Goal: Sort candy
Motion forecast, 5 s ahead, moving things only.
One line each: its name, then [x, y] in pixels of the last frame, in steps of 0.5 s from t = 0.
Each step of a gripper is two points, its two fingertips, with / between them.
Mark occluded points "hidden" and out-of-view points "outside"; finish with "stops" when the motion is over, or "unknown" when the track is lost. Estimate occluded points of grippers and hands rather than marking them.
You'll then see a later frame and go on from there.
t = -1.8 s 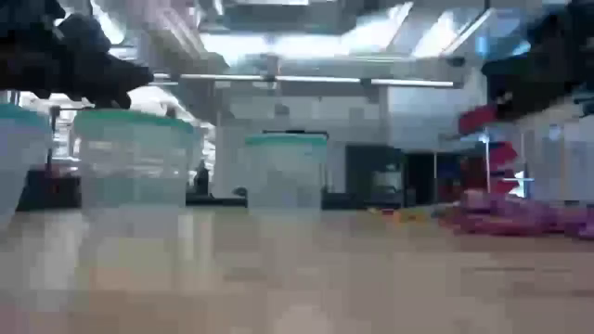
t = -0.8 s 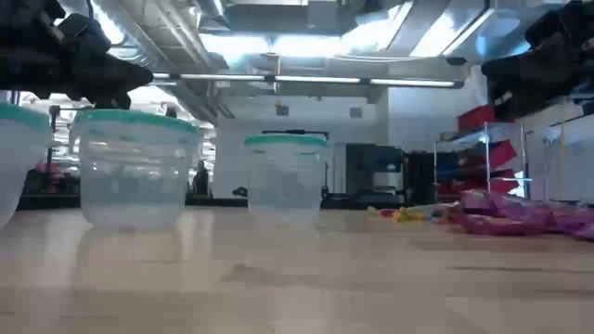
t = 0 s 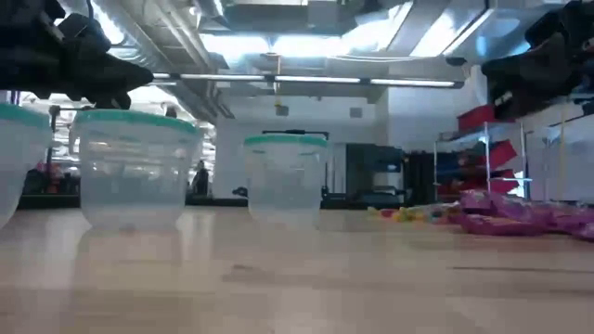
clear plastic container: [285, 180] [285, 180] [285, 180] [285, 180] [285, 180] [285, 180] [286, 180] [286, 178] [297, 161] [348, 100] [354, 117]
green-rimmed clear lid: [286, 141] [286, 141] [286, 141] [286, 141] [286, 141] [286, 141] [287, 142] [286, 144] [296, 129] [346, 59] [354, 62]
clear container with green lid: [135, 169] [135, 169] [135, 169] [135, 169] [135, 169] [135, 169] [131, 170] [118, 170] [105, 170] [100, 170] [100, 170]
robot's left gripper: [150, 81]/[150, 81] [150, 81]/[150, 81] [150, 80]/[150, 80] [157, 53]/[157, 53] [224, 49]/[214, 44] [300, 105]/[283, 121] [298, 150]/[290, 166] [291, 152]/[287, 163] [302, 139]/[302, 140] [365, 2]/outside [363, 51]/[361, 45]

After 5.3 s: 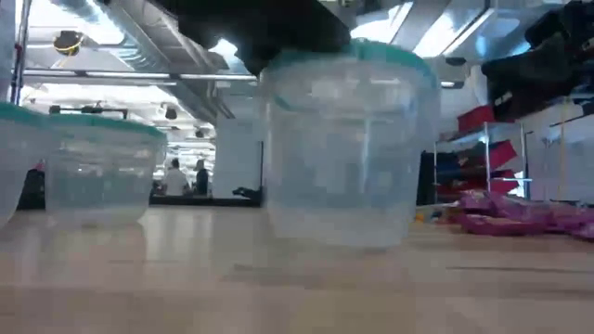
clear plastic container: [347, 148] [335, 156] [335, 156] [346, 162] [352, 166] [348, 167] [350, 168] [354, 168] [358, 169] [356, 171] [349, 173]
green-rimmed clear lid: [349, 76] [338, 74] [338, 74] [348, 90] [353, 102] [351, 104] [352, 106] [355, 107] [359, 108] [356, 112] [349, 117]
robot's left gripper: [350, 44]/[344, 34] outside [342, 24]/outside [327, 104]/[317, 83] [344, 94]/[336, 81] [362, 112]/[358, 102] [374, 155]/[372, 150] [376, 166]/[374, 163] [374, 168]/[373, 166] [370, 177]/[372, 177] [374, 153]/[378, 149]
robot's right gripper: [488, 67]/[488, 67] [488, 67]/[488, 67] [505, 15]/[505, 15] [507, 30]/[507, 30] [516, 115]/[502, 125] [457, 159]/[420, 182] [477, 116]/[428, 148] [553, 60]/[476, 112] [463, 141]/[421, 169] [581, 4]/[485, 70] [458, 116]/[422, 142]

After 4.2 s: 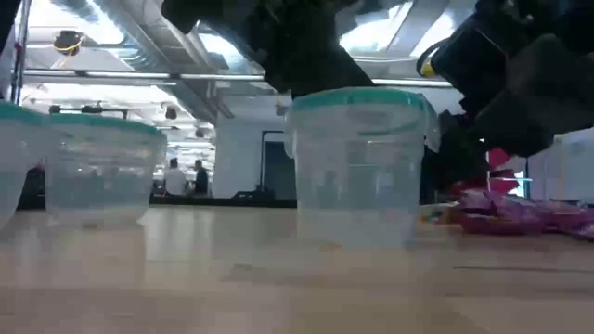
clear plastic container: [360, 170] [353, 172] [346, 173] [339, 175] [344, 175] [349, 174] [352, 173] [350, 174] [358, 175] stops
green-rimmed clear lid: [360, 109] [353, 114] [346, 120] [340, 125] [345, 124] [351, 123] [354, 122] [350, 123] [360, 126] stops
robot's left gripper: [373, 171]/[372, 169] [370, 172]/[373, 171] [376, 148]/[382, 145] [359, 104]/[364, 99] [329, 133]/[332, 127] [340, 128]/[344, 121] [348, 162]/[353, 158] [342, 173]/[348, 171] [348, 165]/[356, 160] [358, 155]/[366, 149] [355, 157]/[364, 152]
robot's right gripper: [483, 117]/[432, 151] [557, 80]/[479, 130] [419, 136]/[410, 145] [519, 45]/[477, 84] [412, 110]/[400, 127] [462, 116]/[434, 141] [402, 142]/[382, 167] [418, 69]/[381, 106] [406, 162]/[395, 169] [452, 164]/[445, 169] [403, 175]/[395, 188]

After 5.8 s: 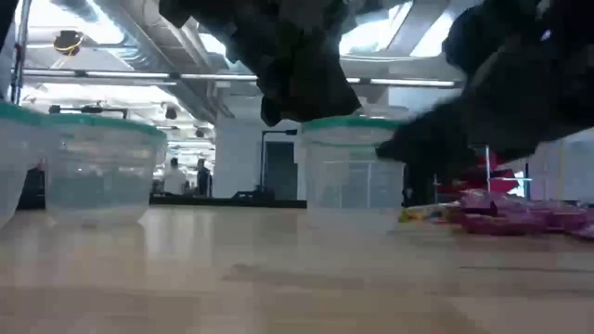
clear plastic container: [354, 176] [344, 176] [352, 176] [351, 177] [351, 177] [351, 177] [349, 177] [347, 177] [333, 180] stops
green-rimmed clear lid: [355, 129] [347, 128] [352, 127] [352, 128] [352, 128] [352, 129] [351, 127] [350, 126] [334, 102] [324, 94] [305, 181]
robot's left gripper: [346, 168]/[354, 164] [355, 157]/[364, 150] [358, 154]/[367, 148] [348, 171]/[356, 168] [350, 177]/[358, 173] [358, 172]/[367, 167] [361, 171]/[371, 165] [356, 97]/[364, 88] [328, 40]/[335, 36] [260, 26]/[266, 28] [209, 73]/[217, 73]
robot's right gripper: [393, 142]/[376, 157] [394, 157]/[394, 160] [434, 164]/[418, 177] [386, 142]/[373, 161] [432, 60]/[388, 99] [402, 92]/[372, 73] [360, 119]/[353, 103] [358, 109]/[358, 108] [334, 56]/[334, 55] [312, 68]/[312, 68] [297, 149]/[299, 147]

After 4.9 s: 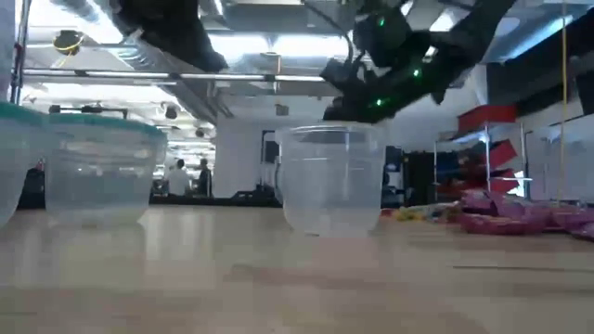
green-rimmed clear lid: [304, 179] [305, 187] [306, 195] [306, 203] stops
yellow wrapped candy: [403, 215] [403, 215] [403, 215] [403, 215] [365, 110] [332, 179] [313, 224] stops
dark and orange wrapped candy: [417, 215] [417, 215] [417, 215] [417, 215] [413, 214] [413, 214] [413, 214] [413, 214] [413, 214] [410, 204] [397, 142]
robot's left gripper: [213, 67]/[220, 68] [204, 80]/[212, 80] [212, 88]/[219, 87] [213, 84]/[219, 83] [213, 95]/[221, 95] [229, 101]/[237, 100] stops
robot's right gripper: [297, 144]/[298, 143] [337, 137]/[331, 131] [405, 214]/[388, 207] [402, 216]/[401, 216] [356, 94]/[356, 94] [332, 93]/[329, 94] [365, 111]/[352, 110] [395, 188]/[394, 184] [404, 221]/[404, 215] [402, 216]/[403, 215] [380, 123]/[380, 123]

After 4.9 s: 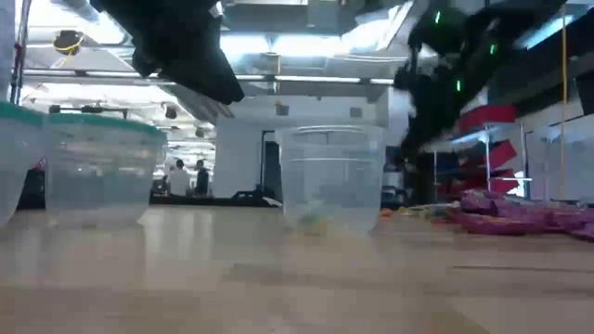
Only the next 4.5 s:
dark and orange wrapped candy: [407, 164] [354, 51] [349, 121] [344, 190] [343, 218] stops
red-orange wrapped candy: [384, 213] [384, 213] [384, 213] [384, 213] [384, 213] [384, 213] [384, 213] [383, 217] [381, 222] [379, 227]
robot's right gripper: [393, 155]/[393, 155] [346, 33]/[346, 33] [323, 97]/[321, 100] [347, 93]/[342, 98] [375, 116]/[376, 115] [376, 185]/[384, 183] [375, 217]/[385, 214] [385, 221]/[387, 220] [371, 157]/[371, 158] [354, 86]/[353, 87]

